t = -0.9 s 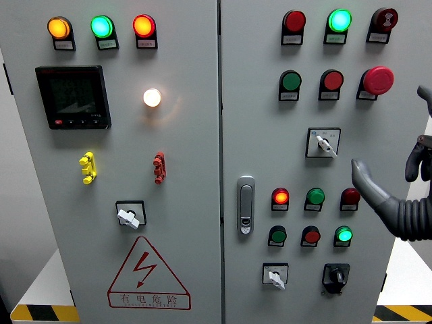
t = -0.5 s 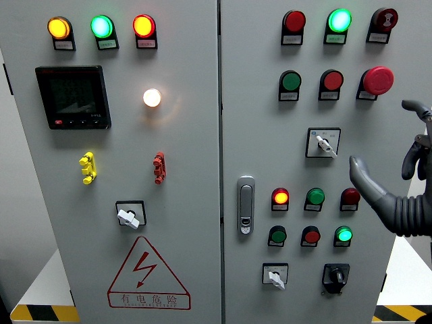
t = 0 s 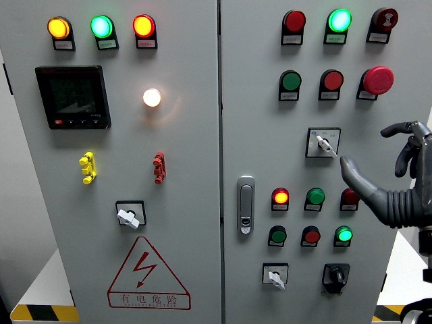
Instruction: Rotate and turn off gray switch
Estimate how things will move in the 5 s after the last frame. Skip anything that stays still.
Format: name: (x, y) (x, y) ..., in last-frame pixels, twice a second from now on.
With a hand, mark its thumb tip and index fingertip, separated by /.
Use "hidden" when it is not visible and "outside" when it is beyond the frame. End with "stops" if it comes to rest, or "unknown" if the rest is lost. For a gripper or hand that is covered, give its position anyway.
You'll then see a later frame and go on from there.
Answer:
gray five-fingered robot hand: (344, 159)/(383, 133) (333, 162)/(366, 148) (323, 159)/(354, 148) (309, 161)/(340, 152) (303, 159)/(334, 151) (303, 160)/(333, 152) (307, 154)/(332, 152) (310, 148)/(331, 151) (311, 147)/(331, 151) stops

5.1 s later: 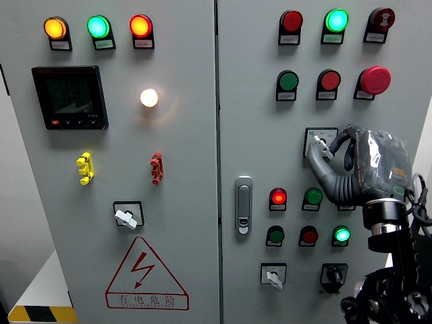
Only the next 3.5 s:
gray five-fingered robot hand: (313, 145)/(331, 151) (314, 144)/(331, 152) (317, 143)/(331, 156) (321, 141)/(333, 158) (322, 142)/(336, 149) (323, 155)/(348, 142) (320, 187)/(356, 145) (331, 210)/(375, 140)

